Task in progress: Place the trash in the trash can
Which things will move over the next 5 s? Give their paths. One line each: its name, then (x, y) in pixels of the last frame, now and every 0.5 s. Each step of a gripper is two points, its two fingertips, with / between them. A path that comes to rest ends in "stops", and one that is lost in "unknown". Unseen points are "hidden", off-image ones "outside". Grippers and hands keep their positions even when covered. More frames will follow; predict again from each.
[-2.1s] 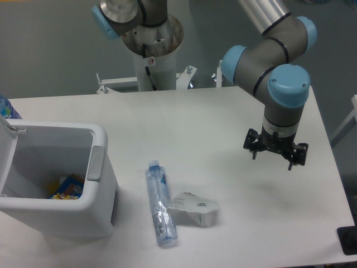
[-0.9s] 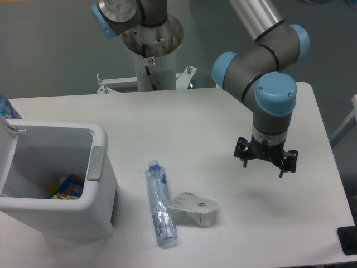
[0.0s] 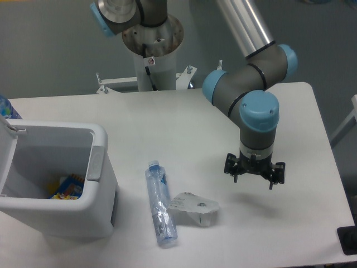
white plastic wrapper: (195, 208) (195, 208) (195, 208) (195, 208) (182, 207) (178, 210) (184, 216) (192, 223) (205, 236) (166, 212) (99, 174)
clear plastic bottle: (161, 204) (161, 204) (161, 204) (161, 204) (152, 205) (145, 205) stops
gripper: (271, 185)/(239, 179) (260, 197)/(228, 189) (247, 206)/(216, 196) (231, 213)/(203, 200) (207, 204)/(196, 196) (198, 196)/(198, 196) (200, 196)/(200, 196) (207, 199)/(207, 199) (217, 210)/(217, 210) (187, 191)/(187, 191) (124, 164)/(124, 164)

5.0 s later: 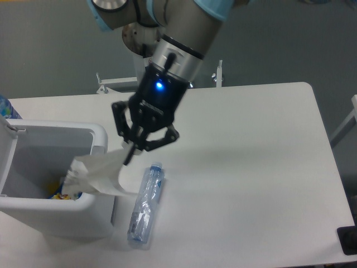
white plastic wrapper: (99, 174) (63, 161) (58, 177) (62, 174) stops
gripper: (124, 164)/(124, 164) (87, 146)/(86, 146) (95, 151)/(72, 135) (123, 155)/(87, 131) (170, 183)/(130, 162) (202, 206)/(166, 190) (211, 215)/(178, 206) (204, 223)/(172, 216) (199, 226)/(166, 221) (187, 229)/(155, 224) (165, 236)/(134, 231)

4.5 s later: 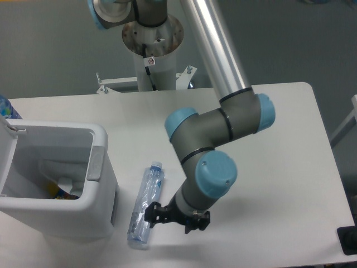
clear plastic bottle: (146, 205) (146, 205) (146, 205) (146, 205) (147, 206) (156, 207) (167, 206) (173, 199) (162, 184) (128, 163) (88, 155)
gripper: (187, 229)/(155, 224) (165, 236)/(134, 231) (158, 238)/(127, 233) (157, 237)/(128, 231) (146, 236)/(134, 234) (154, 236)/(143, 234) (169, 239)/(158, 237) (180, 226)/(169, 223) (172, 204)/(158, 198) (127, 173)/(113, 162) (95, 168)/(81, 156)

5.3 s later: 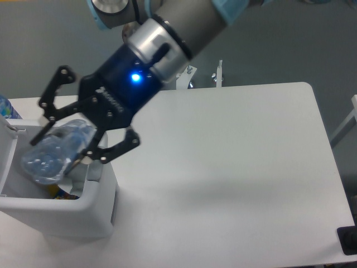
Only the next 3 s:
white plastic wrapper: (62, 174) (62, 174) (56, 179) stops
clear plastic bottle: (58, 152) (31, 165) (60, 169) (74, 176) stops
gripper: (57, 165)/(42, 153) (19, 182)/(4, 168) (45, 194)/(1, 152) (122, 189)/(78, 153) (226, 213)/(187, 188) (284, 207)/(248, 194) (282, 206)/(246, 200)

